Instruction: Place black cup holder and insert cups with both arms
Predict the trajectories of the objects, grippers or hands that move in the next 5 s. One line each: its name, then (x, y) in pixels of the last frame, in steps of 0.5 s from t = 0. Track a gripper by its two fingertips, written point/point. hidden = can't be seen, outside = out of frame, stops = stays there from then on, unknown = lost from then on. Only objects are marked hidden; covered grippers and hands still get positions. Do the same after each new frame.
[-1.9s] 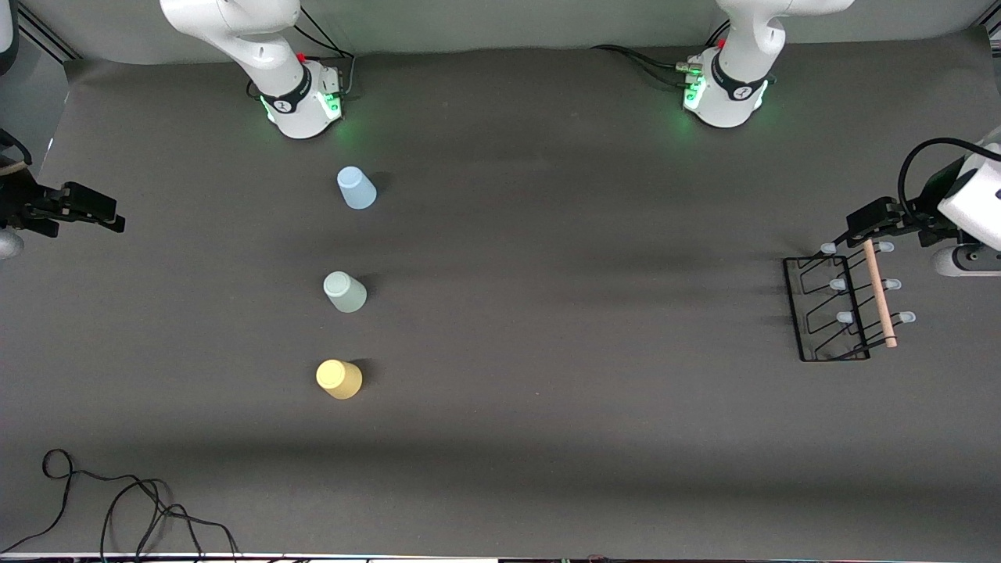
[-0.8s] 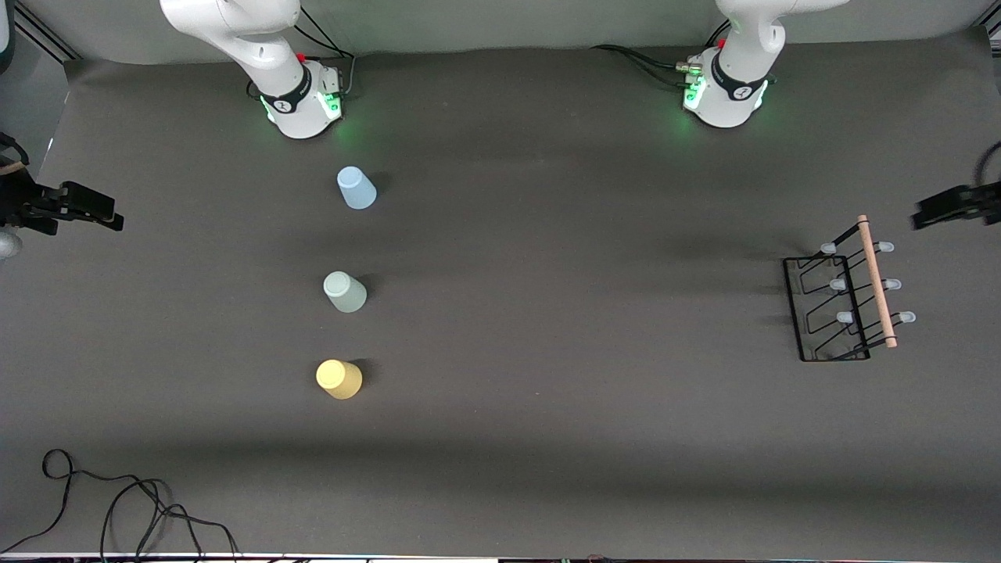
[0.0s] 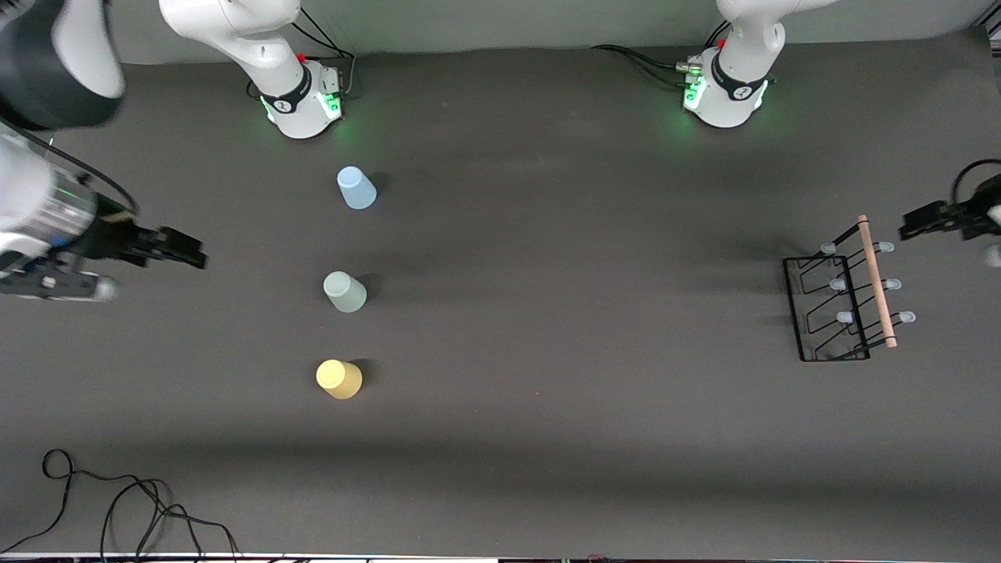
black wire cup holder with wooden handle: (845, 297) (845, 297) (846, 297) (874, 288) (902, 280) (925, 272) (769, 274) (612, 276) (495, 278) (493, 283) (491, 286)
robot's left gripper: (904, 235)/(962, 235) (857, 268)/(910, 269) (849, 282)/(899, 284) (861, 285)/(883, 285) (894, 276)/(903, 276) (955, 247)/(967, 247) (741, 265)/(751, 265) (529, 260)/(538, 260) (494, 255)/(503, 255) (479, 268)/(487, 268) (481, 269)/(489, 270)
robot's right gripper: (153, 262)/(206, 264) (268, 276)/(312, 283) (269, 276)/(312, 283) (258, 276)/(302, 284) (259, 281)/(303, 289) (259, 281)/(303, 290) (259, 282)/(303, 290) (259, 282)/(303, 290) (259, 282)/(303, 290) (261, 281)/(304, 291) (278, 281)/(319, 291)

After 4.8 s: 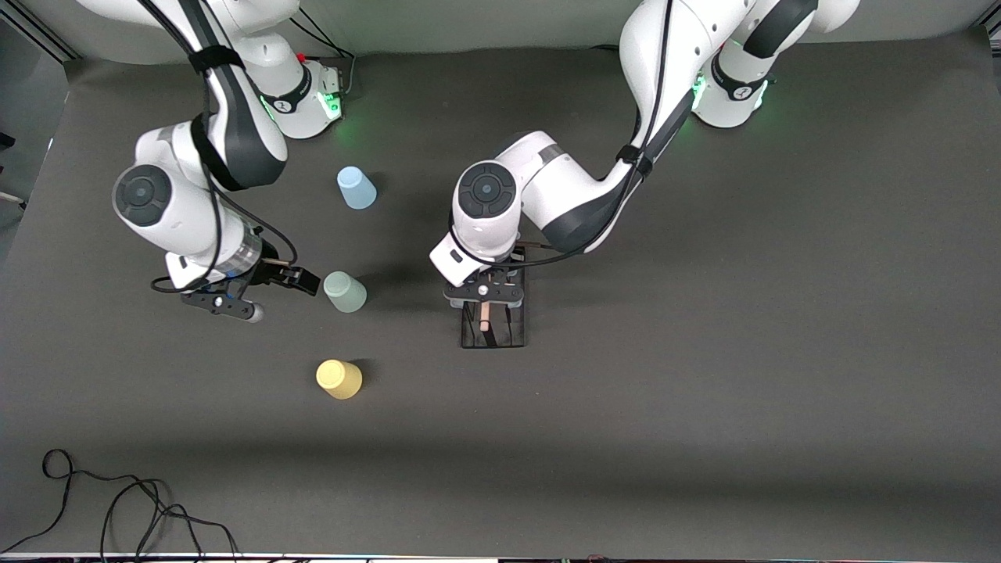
pale green cup: (344, 291) (344, 291) (344, 291) (343, 291) (347, 289) (381, 271) (415, 253) (440, 240) (455, 234) (458, 239) (460, 244)
robot's left gripper: (481, 269)/(489, 270) (481, 270)/(489, 270) (464, 268)/(506, 267) (617, 243)/(680, 240) (789, 220)/(857, 220) (802, 208)/(867, 205) (823, 213)/(888, 208) (832, 214)/(898, 210) stops
robot's right gripper: (271, 280)/(313, 291) (288, 281)/(327, 291) (310, 288)/(348, 297) (314, 286)/(351, 295) (319, 287)/(348, 294) (318, 278)/(346, 286) (393, 246)/(421, 258) (426, 226)/(454, 238) (438, 224)/(469, 238) (424, 233)/(466, 248) (325, 304)/(370, 312)

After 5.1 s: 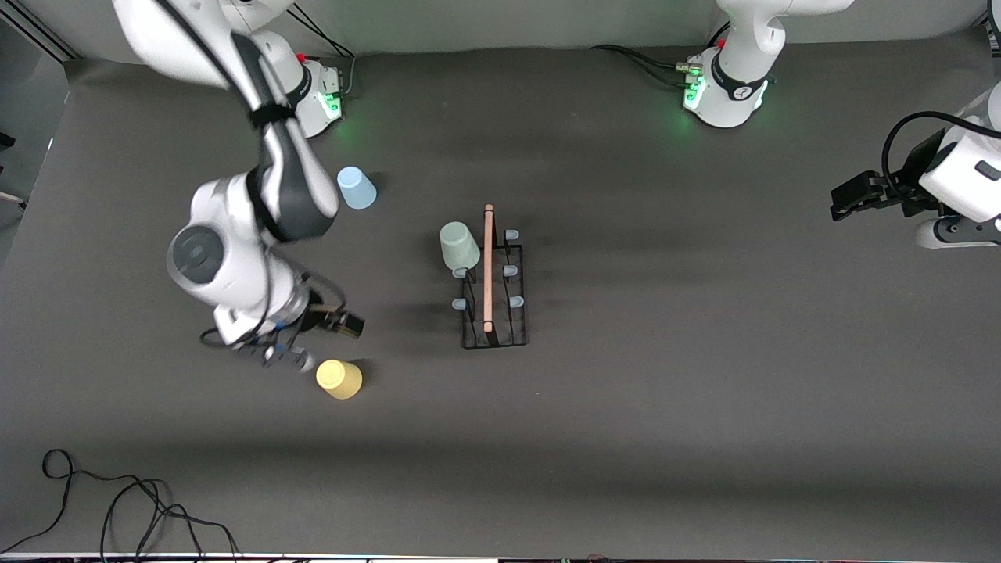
yellow cup: (339, 378) (339, 378) (339, 378) (339, 378) (337, 372) (340, 343) (406, 297) (443, 306) (461, 309) stops
robot's right gripper: (314, 323)/(357, 330) (311, 372)/(352, 381) (300, 386)/(340, 393) (319, 376)/(358, 382) (324, 376)/(355, 380) (313, 343)/(345, 348) (400, 285)/(434, 296) (431, 301)/(462, 317) (447, 300)/(477, 315) (435, 299)/(476, 318) (311, 259)/(363, 271)

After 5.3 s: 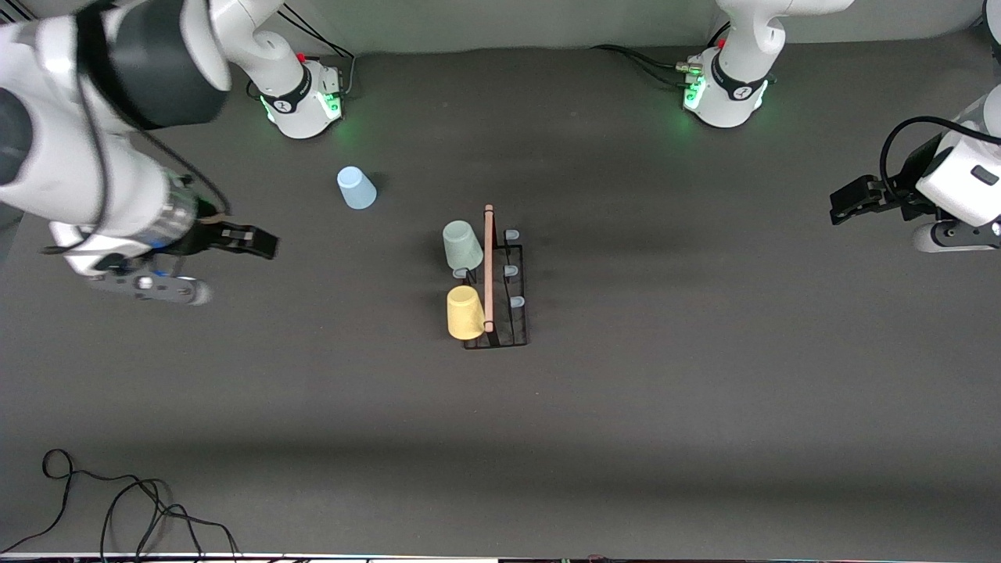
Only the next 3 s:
robot's right gripper: (215, 243)/(273, 252) (163, 241)/(223, 253) (127, 237)/(187, 244) (113, 240)/(173, 245) (98, 229)/(158, 229) (107, 226)/(167, 224) (104, 225)/(164, 224)

